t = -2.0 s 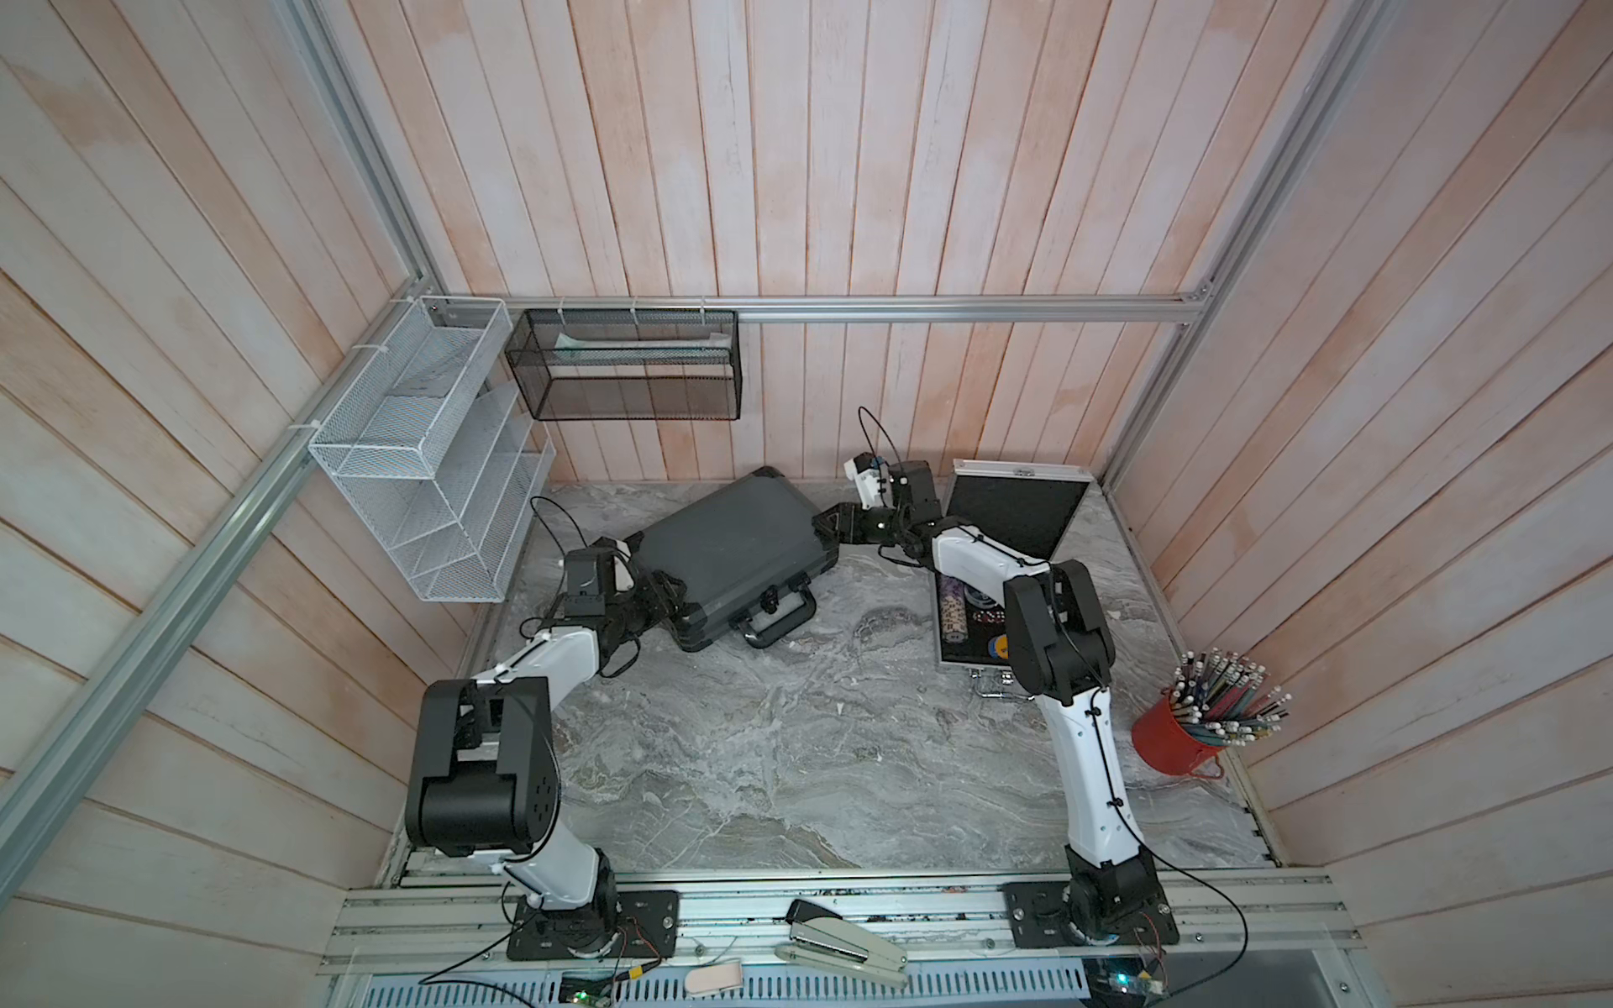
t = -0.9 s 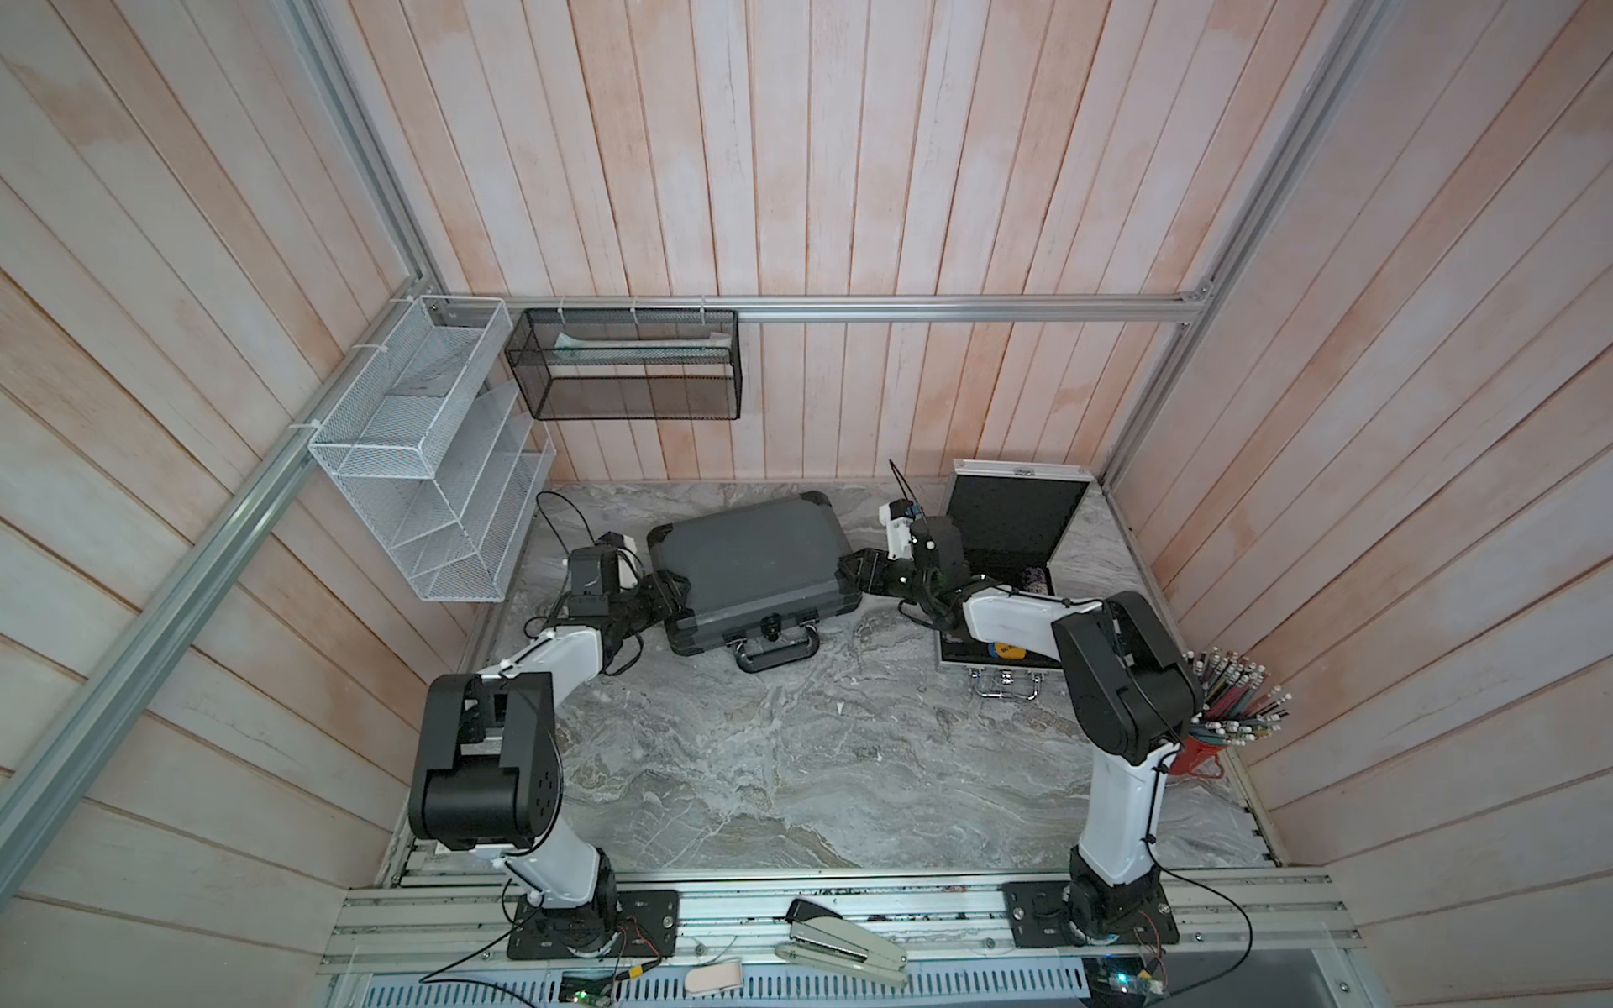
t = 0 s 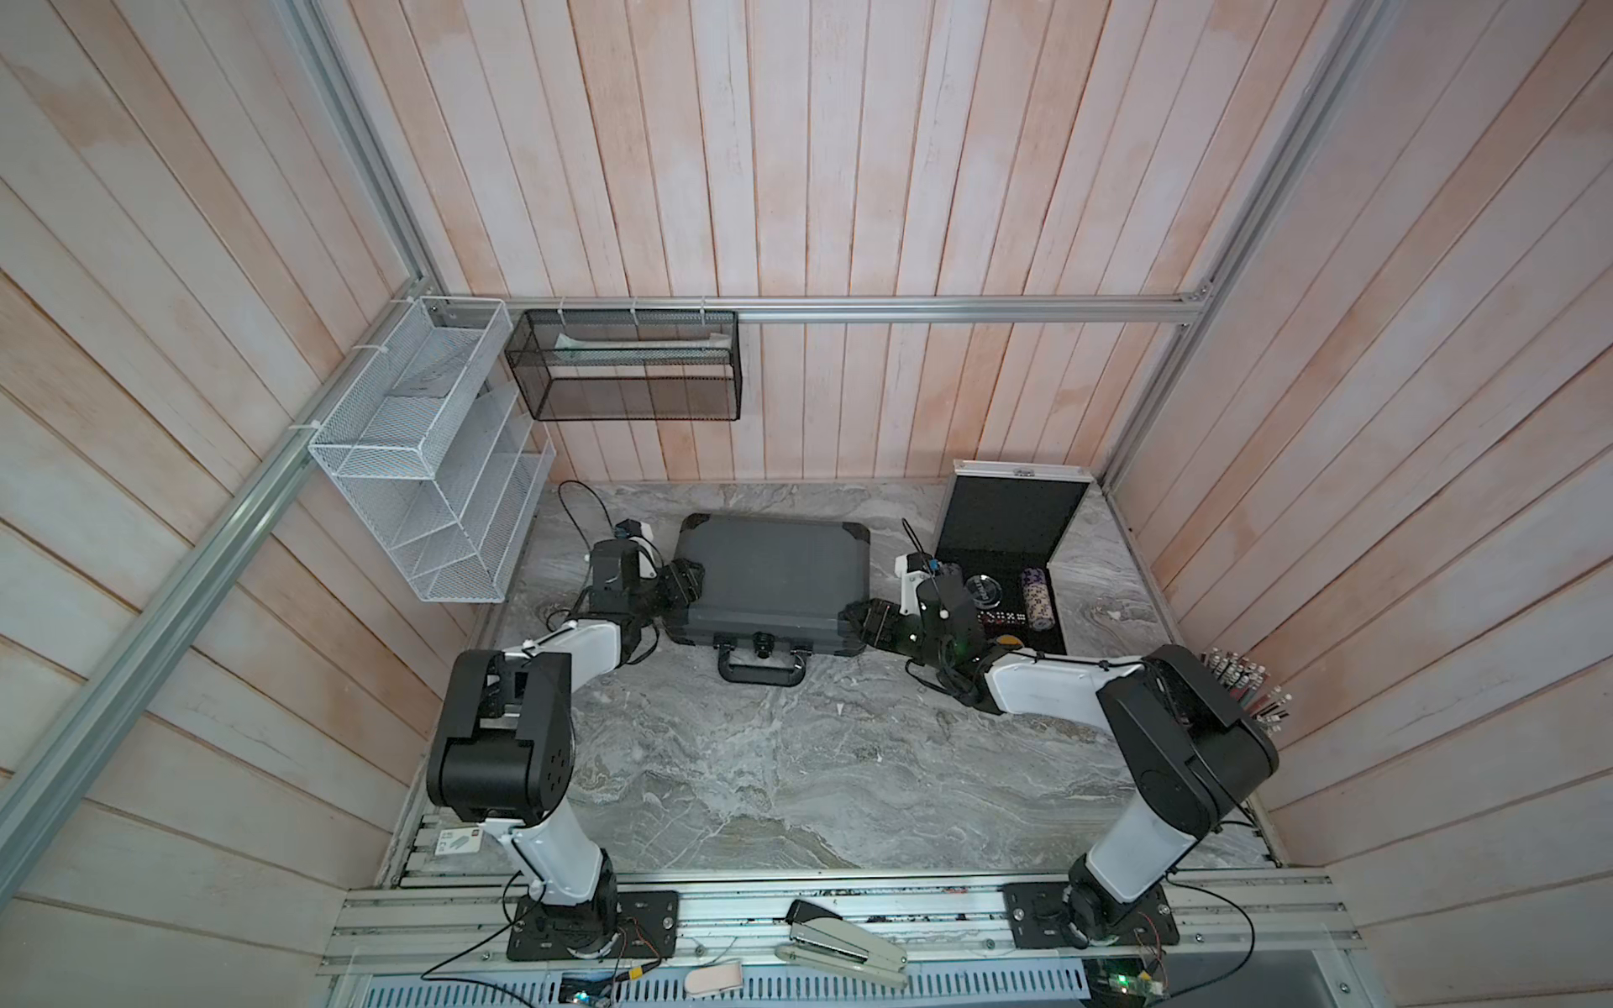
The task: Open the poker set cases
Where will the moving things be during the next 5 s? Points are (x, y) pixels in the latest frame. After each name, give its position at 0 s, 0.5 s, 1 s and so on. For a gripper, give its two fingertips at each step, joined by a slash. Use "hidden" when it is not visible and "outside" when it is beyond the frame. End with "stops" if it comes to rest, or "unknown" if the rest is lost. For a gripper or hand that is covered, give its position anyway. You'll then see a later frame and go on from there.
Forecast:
robot's left gripper: (677, 584)/(708, 571) (684, 612)/(731, 595) (671, 641)/(720, 621) (693, 683)/(747, 666) (717, 713)/(769, 696) (732, 711)/(776, 698) (753, 707)/(788, 698) (756, 704)/(785, 693) stops
robot's right gripper: (844, 612)/(865, 618) (846, 643)/(889, 653) (859, 659)/(902, 668) (849, 682)/(889, 686) (852, 688)/(888, 696) (849, 689)/(885, 699) (848, 689)/(884, 699) (847, 687)/(881, 699) (831, 691)/(854, 706) (817, 687)/(829, 702) (814, 679)/(818, 688)

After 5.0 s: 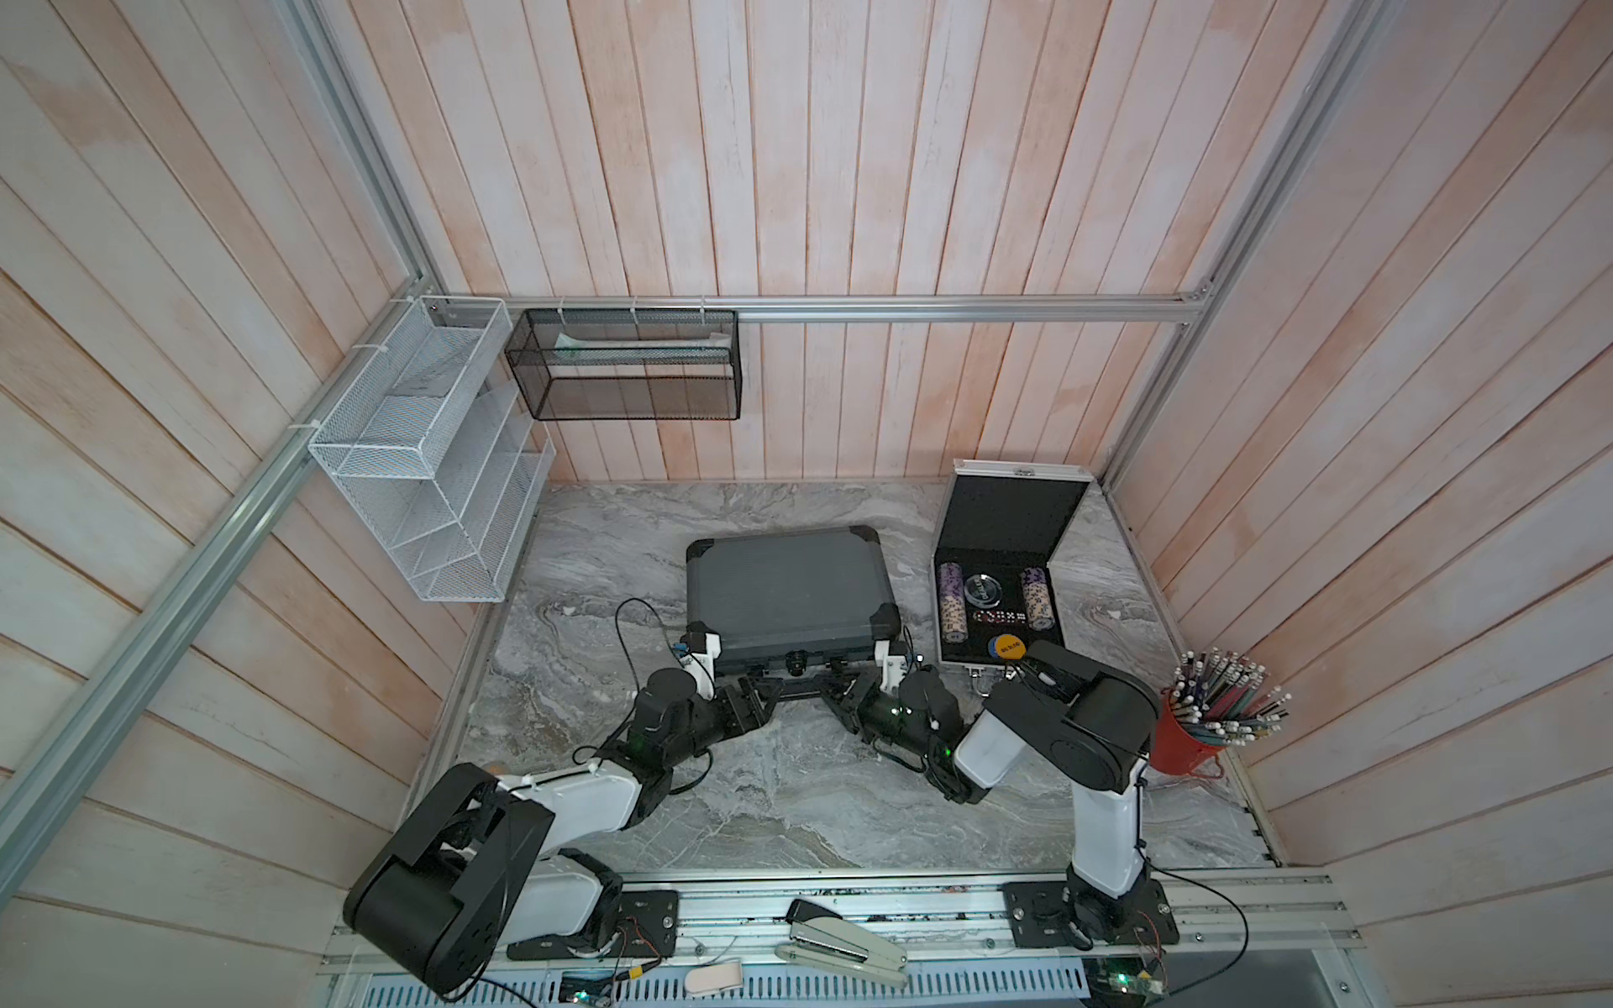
robot's left gripper: (752, 696)/(783, 685) (739, 711)/(776, 702) (726, 719)/(768, 704) (738, 691)/(764, 669) (760, 680)/(773, 660) (766, 662)/(773, 646) (774, 649)/(776, 640) (777, 646)/(778, 637) (773, 647)/(774, 638) (778, 641)/(779, 631) (786, 643)/(786, 633)
robot's right gripper: (814, 679)/(818, 688) (815, 675)/(816, 683) (811, 662)/(813, 670) (811, 657)/(812, 666) (807, 648)/(808, 656) (806, 647)/(808, 655) (810, 637)/(811, 645) (812, 627)/(823, 654) (803, 634)/(819, 659) (796, 633)/(812, 658) (787, 631)/(803, 655)

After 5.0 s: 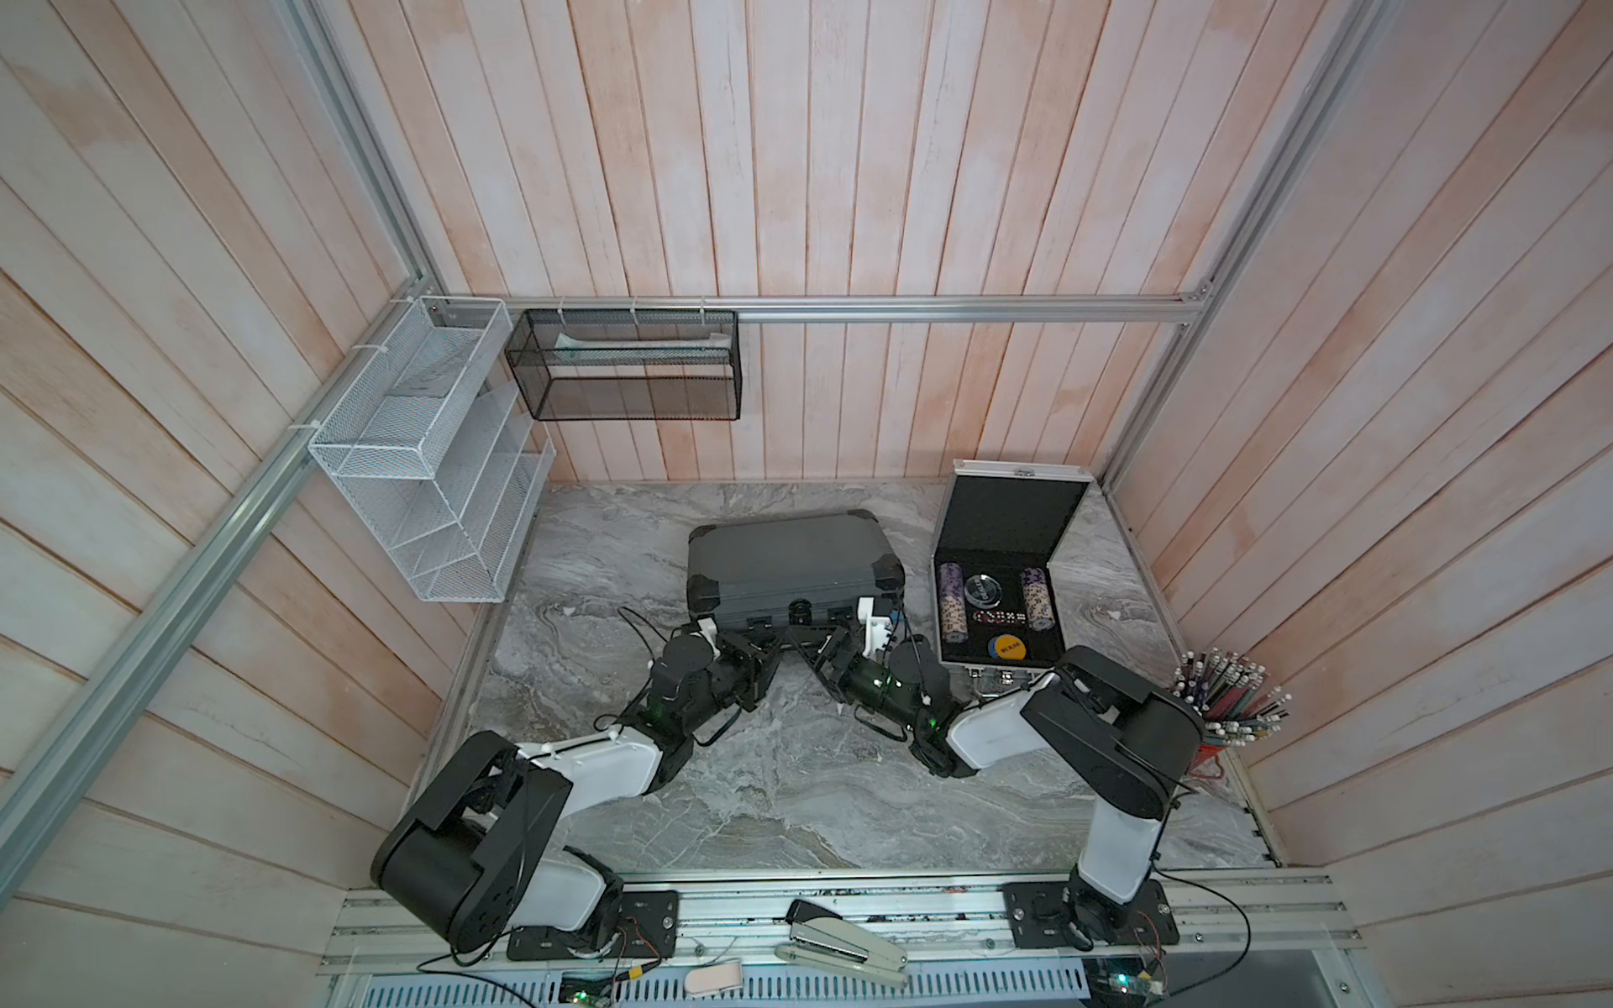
robot's right gripper: (787, 631)/(803, 655) (790, 618)/(802, 639) (791, 626)/(804, 648) (789, 629)/(804, 652) (790, 618)/(800, 640) (794, 616)/(800, 638) (799, 613)/(803, 636) (801, 609)/(802, 633) (804, 605)/(804, 631) (806, 601)/(804, 628) (817, 619)/(824, 649)

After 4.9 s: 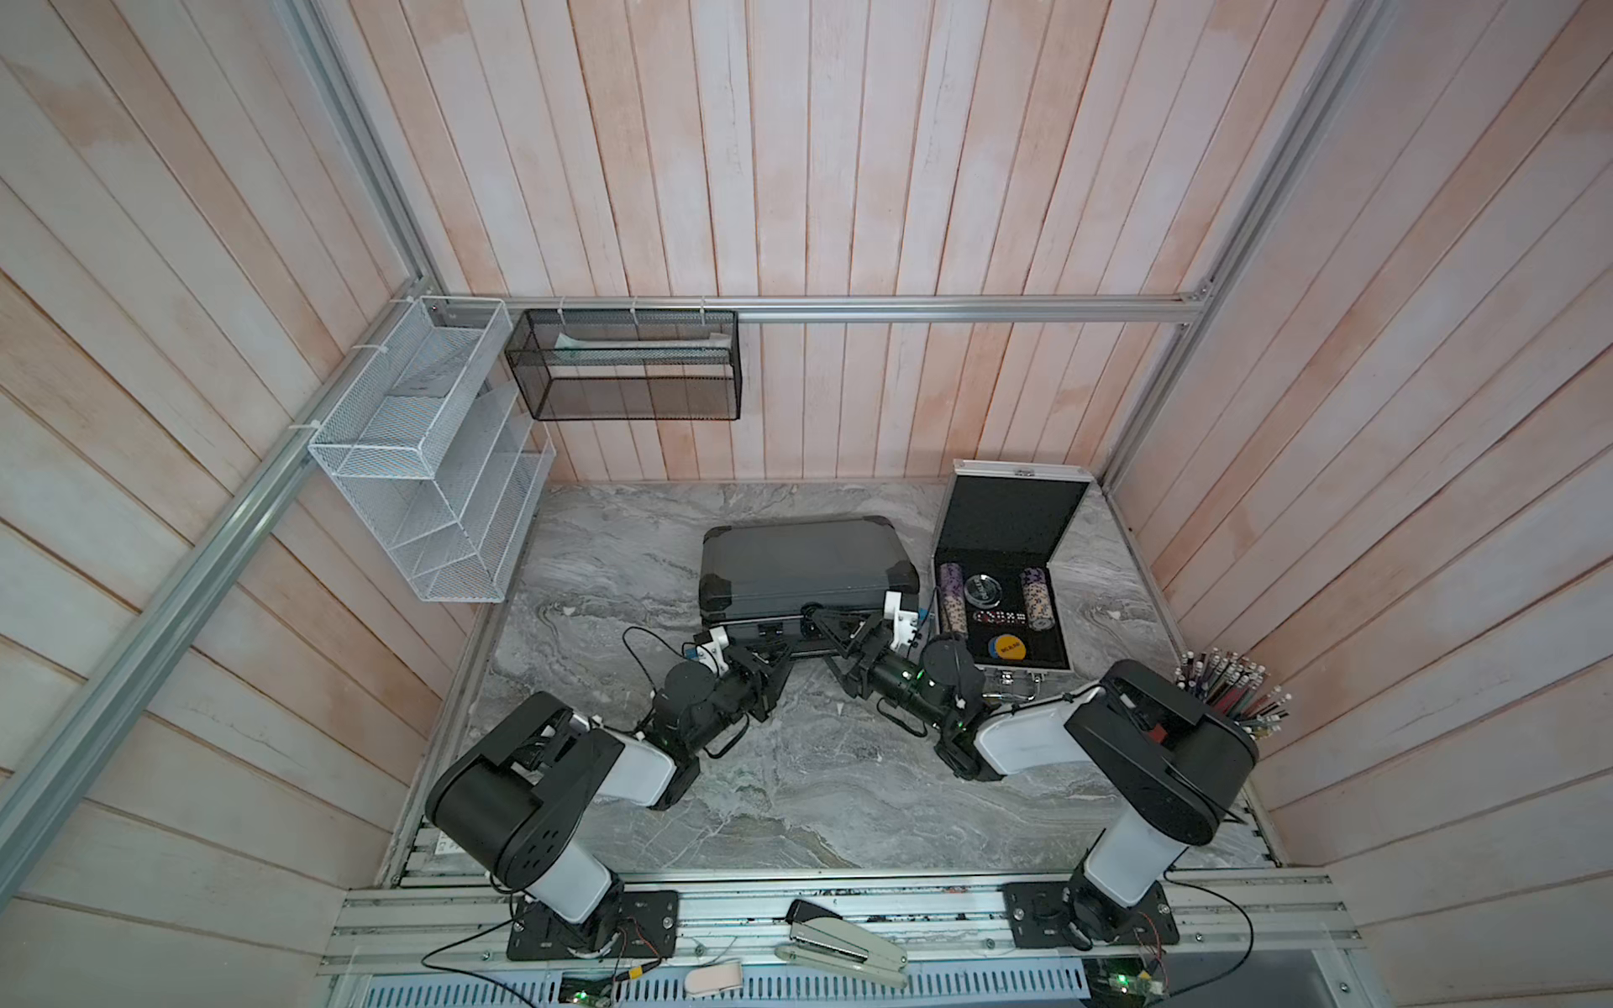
robot's left gripper: (796, 649)/(795, 640) (792, 674)/(792, 665) (789, 693)/(789, 684) (786, 718)/(787, 682) (736, 707)/(746, 660) (693, 691)/(721, 646) (687, 670)/(727, 635) (692, 658)/(731, 629) stops
robot's right gripper: (815, 613)/(818, 643) (831, 647)/(854, 673) (842, 647)/(875, 661) (820, 650)/(859, 654) (787, 679)/(829, 666) (779, 686)/(823, 667) (772, 689)/(815, 667) (769, 692)/(812, 668) (768, 696)/(811, 670) (783, 677)/(833, 652) (876, 611)/(929, 612)

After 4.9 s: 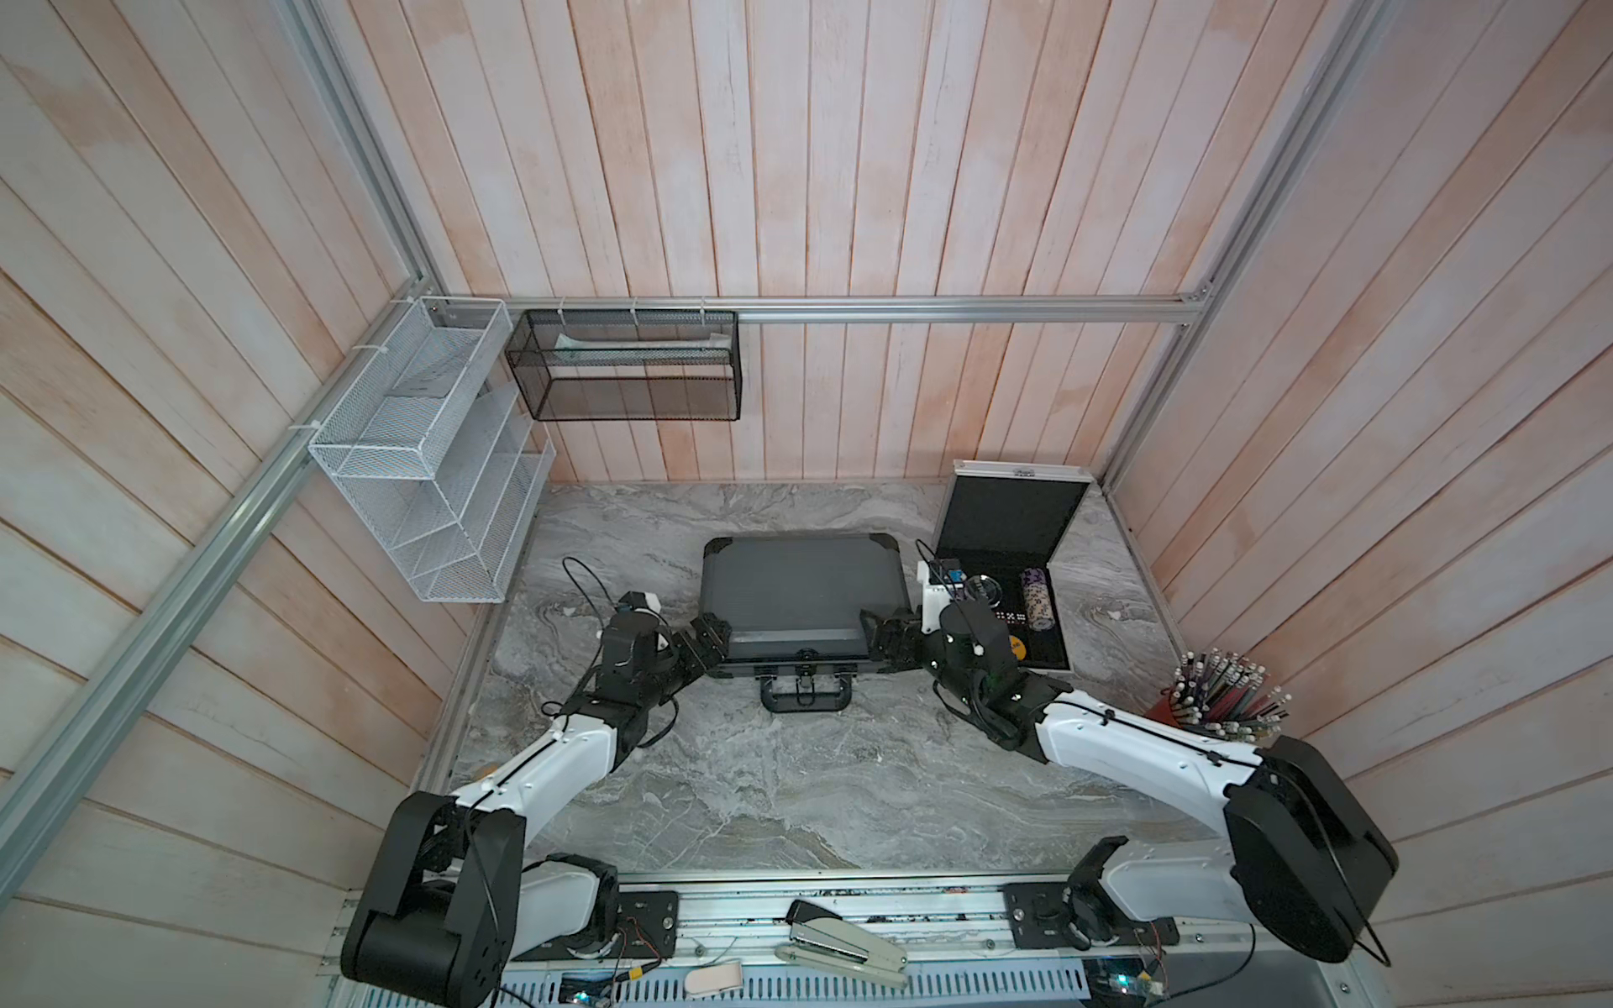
dark grey poker case: (804, 610) (804, 610) (804, 608) (804, 606) (804, 600) (802, 588) (801, 572) (801, 557) stops
robot's left gripper: (689, 658)/(729, 628) (684, 644)/(726, 619) (680, 642)/(729, 626) (671, 648)/(723, 633) (674, 660)/(723, 645) (680, 642)/(720, 630) (693, 649)/(721, 641) (700, 649)/(717, 645) (698, 651)/(719, 645) (673, 652)/(722, 638) (642, 637)/(698, 620)
robot's right gripper: (862, 613)/(916, 609) (882, 617)/(928, 625) (871, 631)/(905, 645) (865, 615)/(894, 632) (850, 556)/(878, 567) (836, 518)/(868, 526) (841, 489)/(874, 499) (842, 475)/(873, 487) (861, 493)/(897, 502) (957, 560)/(1019, 554) (1030, 624)/(1097, 630)

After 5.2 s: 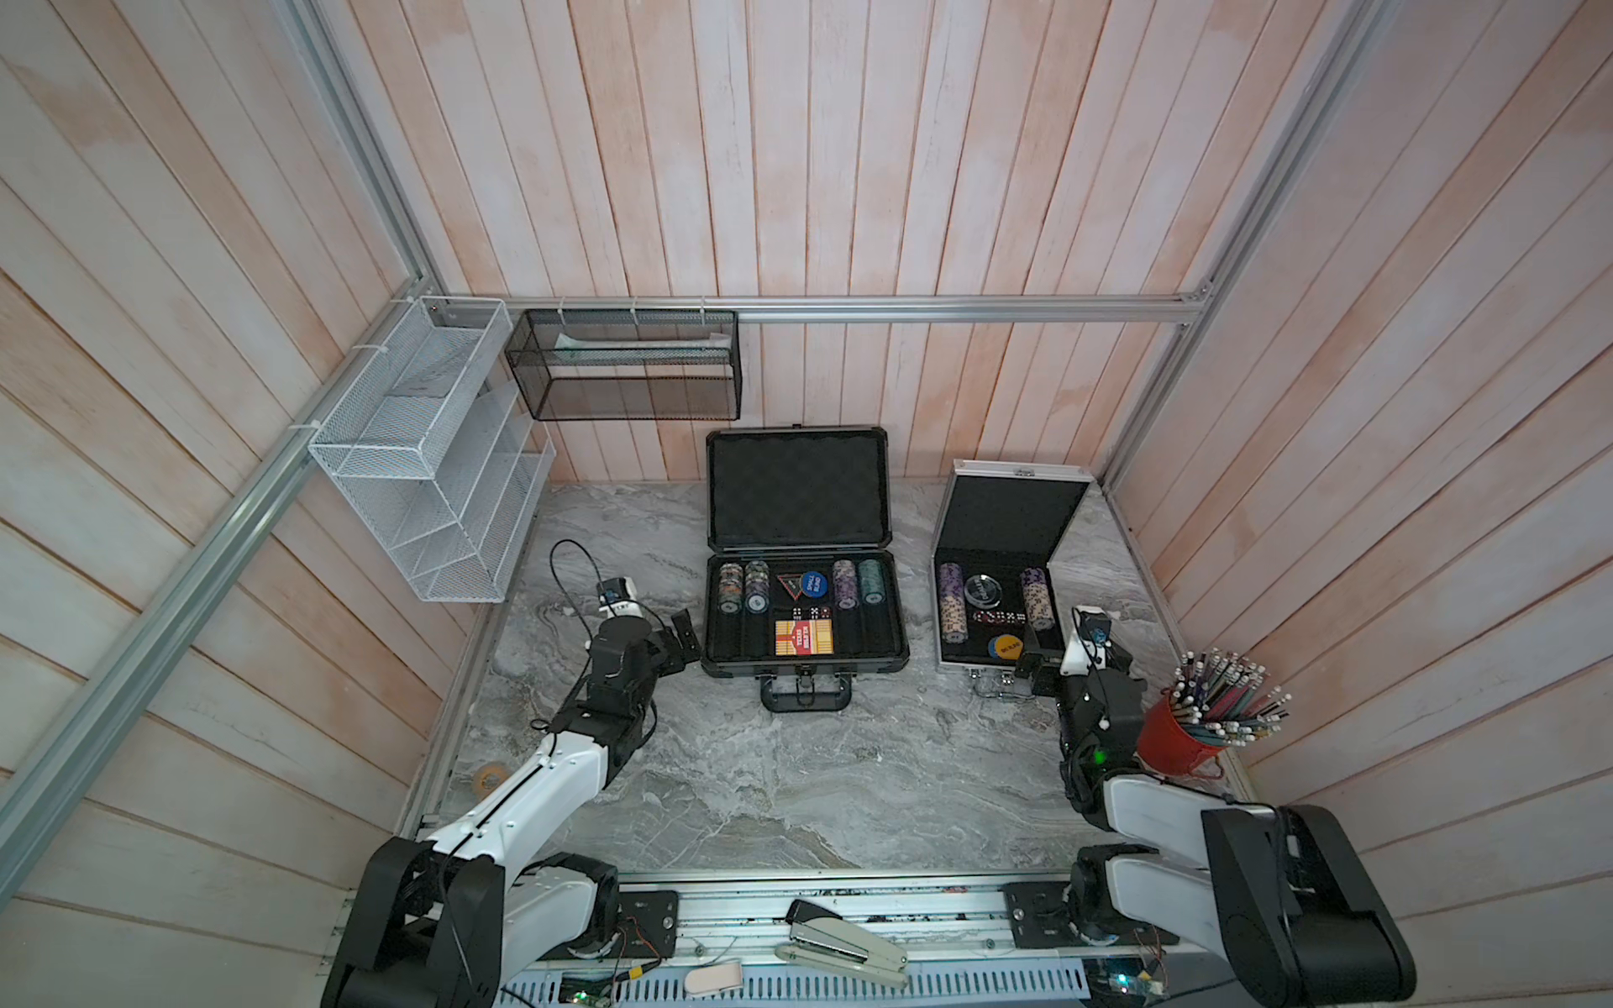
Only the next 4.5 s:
robot's left gripper: (628, 630)/(687, 614) (593, 611)/(657, 597) (565, 635)/(626, 618) (580, 616)/(641, 606) stops

